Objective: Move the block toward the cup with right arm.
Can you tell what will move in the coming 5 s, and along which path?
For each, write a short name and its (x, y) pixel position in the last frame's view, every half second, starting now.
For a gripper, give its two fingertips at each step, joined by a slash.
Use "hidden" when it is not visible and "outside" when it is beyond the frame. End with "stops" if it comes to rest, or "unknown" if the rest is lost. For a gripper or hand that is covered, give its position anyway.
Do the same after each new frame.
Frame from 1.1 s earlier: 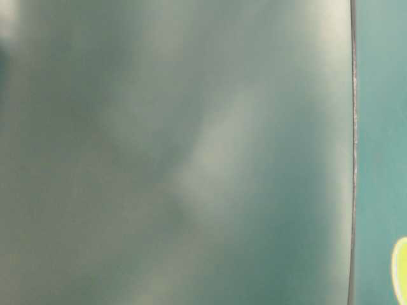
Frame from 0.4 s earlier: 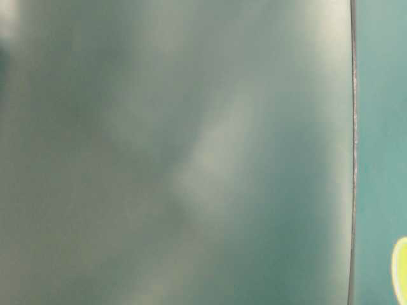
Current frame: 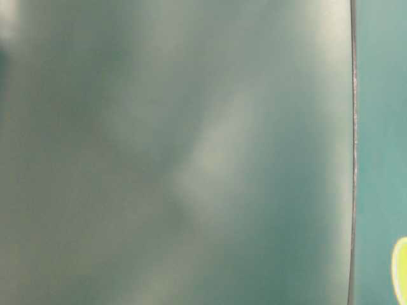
orange block: hidden hidden hidden hidden hidden hidden (366, 128) (306, 242) (297, 268) (296, 271) (296, 272)
black robot gripper: outside outside outside outside outside outside (362, 136)/(357, 112) (305, 253)/(301, 226) (297, 280)/(293, 252) (296, 283)/(293, 254) (296, 285)/(293, 256)

